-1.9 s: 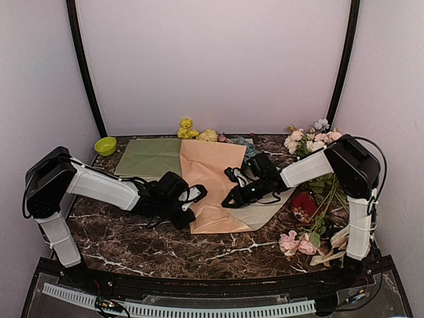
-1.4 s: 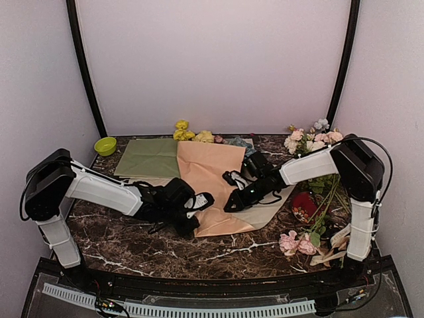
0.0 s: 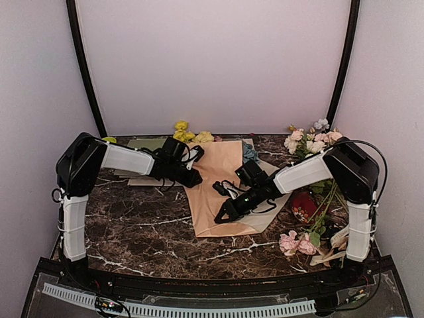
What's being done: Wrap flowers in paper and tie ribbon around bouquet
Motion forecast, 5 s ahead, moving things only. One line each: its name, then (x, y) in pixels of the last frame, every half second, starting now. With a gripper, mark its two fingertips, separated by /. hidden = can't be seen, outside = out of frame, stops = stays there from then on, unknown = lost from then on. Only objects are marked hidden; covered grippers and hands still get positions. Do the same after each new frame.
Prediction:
peach wrapping paper: (227, 187) (227, 187) (227, 187) (227, 187) (227, 187) (227, 187) (227, 187) (226, 187) (226, 186) (221, 184) (215, 183)
robot's left gripper: (196, 179)/(200, 180) (176, 154)/(181, 154) (170, 146)/(175, 147) (185, 143)/(191, 145) (204, 184)/(209, 186) (208, 197)/(213, 200) (209, 197)/(213, 201) (209, 198)/(213, 201) stops
robot's right gripper: (217, 222)/(219, 222) (217, 222)/(219, 221) (216, 222)/(219, 221) (216, 221)/(219, 220) (216, 220)/(219, 219) (222, 204)/(226, 203) (292, 179)/(303, 183) (291, 181)/(299, 186) (287, 178)/(288, 179) (267, 149)/(267, 150) (224, 148)/(224, 148)

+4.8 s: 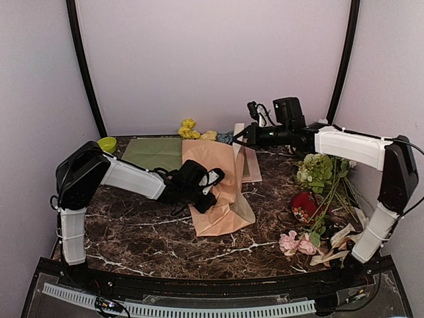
robot's left gripper: (211, 199)/(216, 203) (213, 199)/(217, 203) (213, 200)/(218, 205) (210, 208)/(216, 218) (212, 211)/(217, 221) (213, 212)/(217, 222) (209, 208)/(214, 220) (200, 197)/(210, 199) (203, 207)/(212, 206) (203, 206)/(203, 206) (196, 210)/(197, 210)
robot's right gripper: (233, 140)/(234, 140) (212, 154)/(212, 154) (207, 166)/(208, 166) (208, 168)/(209, 168) (204, 160)/(205, 160) (197, 165)/(197, 165) (197, 166)/(198, 166) (198, 166)/(199, 166) (199, 166)/(199, 166) (200, 164)/(200, 164) (212, 146)/(216, 147)

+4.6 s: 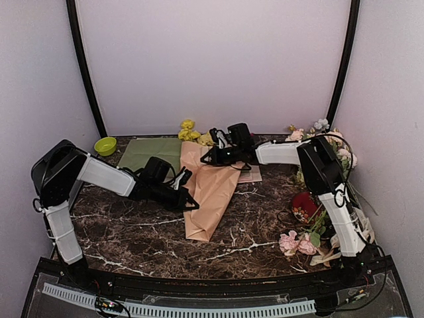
robot's left gripper: (198, 208)/(198, 208) (196, 210)/(197, 210) (196, 210)/(196, 210) (196, 210)/(196, 210) (196, 207)/(196, 207) (196, 208)/(196, 208) (195, 209)/(196, 209) (195, 209)/(195, 209) (195, 210)/(195, 209) (195, 210)/(195, 210) (189, 207)/(194, 205)
robot's right gripper: (203, 160)/(203, 160) (215, 139)/(219, 141) (233, 166)/(241, 167) (239, 158)/(247, 163) (239, 149)/(240, 150) (251, 139)/(255, 141) (197, 210)/(200, 209) (208, 226)/(211, 224) (213, 224)/(215, 221) (195, 228)/(197, 227) (196, 229)/(197, 227)

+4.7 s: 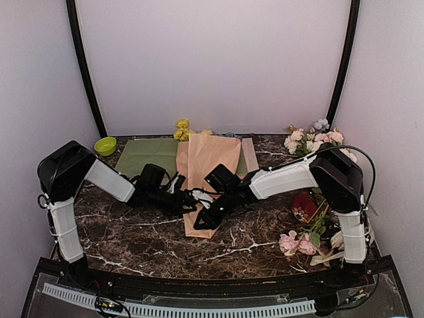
yellow and blue flower bunch: (204, 153) (204, 153) (204, 153) (201, 152) (197, 151) (195, 151) (195, 151) (196, 150) (196, 150) stops
robot's left gripper: (195, 210)/(195, 210) (182, 189)/(191, 186) (192, 151)/(193, 150) (181, 164)/(182, 164) (180, 168)/(181, 168) (181, 168)/(181, 168) (182, 167)/(182, 167) (182, 167)/(182, 167) (181, 166)/(181, 166) (160, 145)/(169, 144) (189, 185)/(193, 185)
robot's right gripper: (195, 229)/(197, 228) (196, 229)/(197, 227) (196, 229)/(197, 228) (198, 230)/(199, 228) (206, 231)/(208, 227) (208, 221)/(210, 219) (220, 242)/(222, 239) (217, 204)/(222, 203) (206, 207)/(209, 205) (204, 211)/(208, 208) (204, 214)/(207, 212)

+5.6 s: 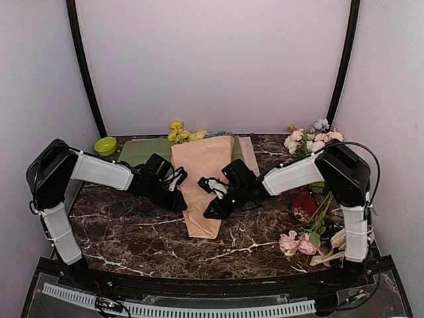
robot's left gripper: (182, 208)/(186, 209) (191, 203)/(193, 205) (196, 214)/(196, 215) (190, 224)/(190, 224) stops
robot's right gripper: (205, 217)/(207, 215) (204, 221)/(206, 219) (204, 225)/(206, 224) (207, 229)/(208, 228) (213, 237)/(214, 237) (222, 231)/(223, 230) (217, 190)/(218, 190) (233, 146)/(234, 147) (253, 144)/(257, 144) (292, 166)/(299, 165) (274, 208)/(282, 204)

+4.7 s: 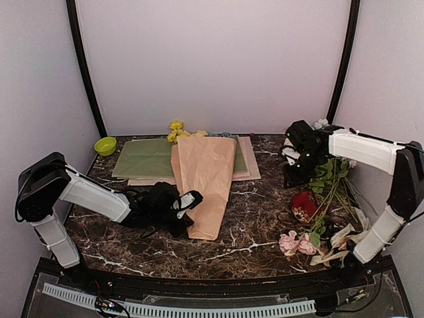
dark brown ribbon: (298, 224) (298, 224) (298, 224) (298, 224) (298, 222) (316, 152) (316, 105) (275, 135) (250, 162) (252, 182) (252, 182)
robot's right gripper: (285, 187)/(291, 185) (282, 205)/(291, 200) (281, 215)/(292, 208) (281, 215)/(288, 210) (283, 213)/(283, 213) (302, 79)/(303, 79) outside (261, 60)/(262, 60) (254, 116)/(265, 115) (271, 172)/(280, 170) (261, 209)/(271, 204)

